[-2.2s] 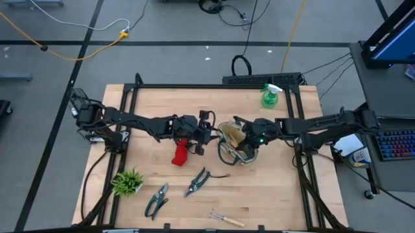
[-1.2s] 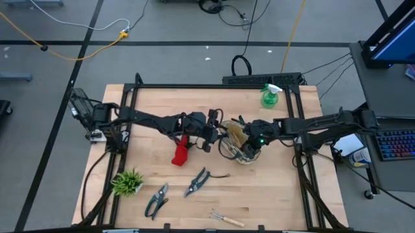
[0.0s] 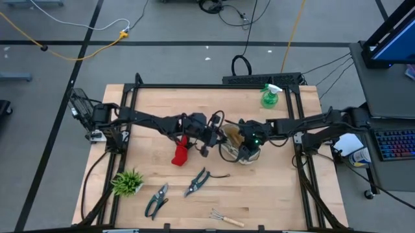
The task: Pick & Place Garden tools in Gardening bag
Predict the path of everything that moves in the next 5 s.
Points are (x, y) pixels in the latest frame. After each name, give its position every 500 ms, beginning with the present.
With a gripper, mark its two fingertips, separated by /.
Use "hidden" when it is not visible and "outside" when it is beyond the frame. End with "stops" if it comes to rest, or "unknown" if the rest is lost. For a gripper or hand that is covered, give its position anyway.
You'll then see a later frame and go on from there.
beige and green gardening bag: (239, 142) (237, 142) (234, 141) (233, 140) stops
robot's left gripper: (227, 138)/(226, 142) (228, 139)/(225, 145) (224, 140)/(222, 146) (225, 142)/(222, 148) (219, 140)/(217, 147) (219, 142)/(217, 148) (212, 156)/(211, 162) (206, 162)/(205, 168) (205, 163)/(205, 169) (204, 163)/(204, 170) (207, 160)/(205, 167)
robot's right gripper: (237, 151)/(238, 150) (234, 153)/(236, 149) (227, 151)/(229, 146) (227, 146)/(228, 142) (227, 147)/(227, 141) (228, 147)/(227, 138) (232, 145)/(231, 136) (236, 142)/(234, 133) (237, 144)/(234, 135) (240, 174)/(236, 164) (237, 194)/(232, 183)

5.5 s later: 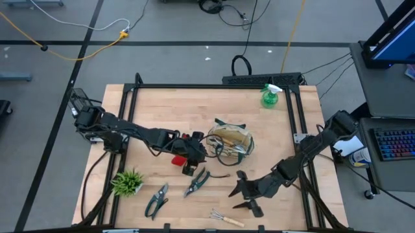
hand rake with wooden handle: (227, 219) (227, 219) (227, 219) (227, 219) (227, 219) (227, 218) (228, 217) (227, 210) (221, 195) (218, 179) (217, 163)
robot's left gripper: (208, 154)/(206, 161) (211, 153)/(209, 159) (212, 148)/(210, 154) (210, 147)/(209, 154) (209, 147)/(207, 154) (208, 147)/(207, 154) (208, 145)/(208, 152) (207, 147)/(207, 154) (199, 141)/(199, 148) (191, 136)/(192, 143) (189, 138)/(190, 145)
robot's right gripper: (233, 208)/(229, 198) (233, 214)/(230, 204) (228, 211)/(226, 201) (226, 222)/(227, 212) (236, 227)/(237, 217) (238, 224)/(238, 214) (237, 217)/(237, 209) (236, 210)/(235, 208) (229, 196)/(229, 193) (226, 179)/(226, 176) (224, 165)/(224, 162)

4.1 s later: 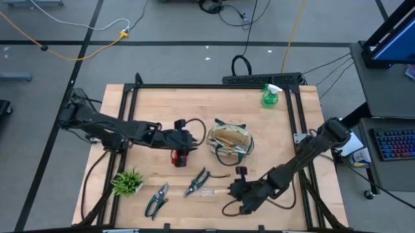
hand rake with wooden handle: (219, 192) (218, 176) (217, 159) (222, 143) (227, 137) (229, 138) (228, 139) (224, 137) stops
robot's left gripper: (197, 140)/(197, 147) (190, 137)/(191, 143) (189, 140)/(190, 146) stops
robot's right gripper: (228, 193)/(228, 189) (226, 177)/(226, 173) (224, 161)/(225, 158) (231, 145)/(232, 142) (237, 139)/(238, 136) (241, 141)/(241, 137) (238, 139)/(239, 136) (234, 137)/(234, 134) (236, 137)/(237, 133) stops

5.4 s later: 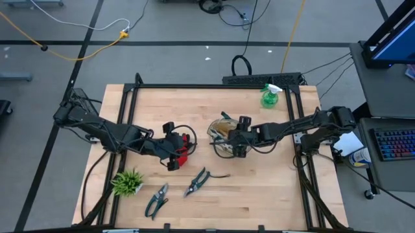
robot's right gripper: (232, 139)/(234, 131) (232, 139)/(233, 131) (229, 138)/(231, 131) (228, 138)/(230, 130) (228, 138)/(229, 130) (227, 138)/(230, 130) (227, 138)/(230, 130) (227, 138)/(230, 131) (224, 138)/(227, 130) (214, 134)/(217, 126) (218, 135)/(220, 127)

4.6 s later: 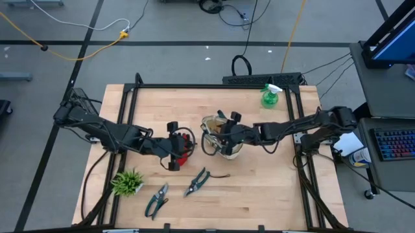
beige and green gardening bag: (222, 135) (224, 138) (224, 139) (224, 139) (224, 139) (224, 138) (221, 136) (218, 134) (216, 133) (214, 132) (213, 132)
robot's left gripper: (192, 142)/(193, 149) (189, 149)/(189, 156) (177, 159)/(178, 166) (197, 151)/(196, 158) (211, 134)/(210, 140) (215, 137)/(213, 143) (212, 134)/(210, 139) (208, 132)/(208, 133) (202, 131)/(201, 133) (201, 129)/(200, 135) (187, 134)/(188, 141)
robot's right gripper: (215, 134)/(217, 126) (219, 138)/(220, 130) (218, 138)/(222, 127) (217, 137)/(220, 127) (221, 139)/(224, 129) (219, 139)/(221, 129) (218, 139)/(221, 129) (218, 138)/(220, 127) (213, 130)/(217, 119) (211, 128)/(216, 118) (212, 133)/(217, 124)

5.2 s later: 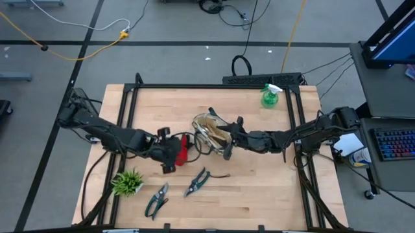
green-handled pruning shears: (156, 201) (156, 201) (156, 201) hidden hidden hidden hidden (157, 203) (158, 202) (164, 195) (174, 177)
robot's left gripper: (179, 147)/(180, 154) (169, 171)/(170, 178) (161, 183)/(164, 190) (157, 196)/(159, 203) (148, 196)/(150, 203) (151, 196)/(153, 203) (151, 196)/(154, 203) (149, 197)/(151, 204) (153, 196)/(154, 199) (161, 188)/(161, 191) (172, 168)/(172, 171)
robot's right gripper: (212, 136)/(216, 127) (213, 150)/(216, 140) stops

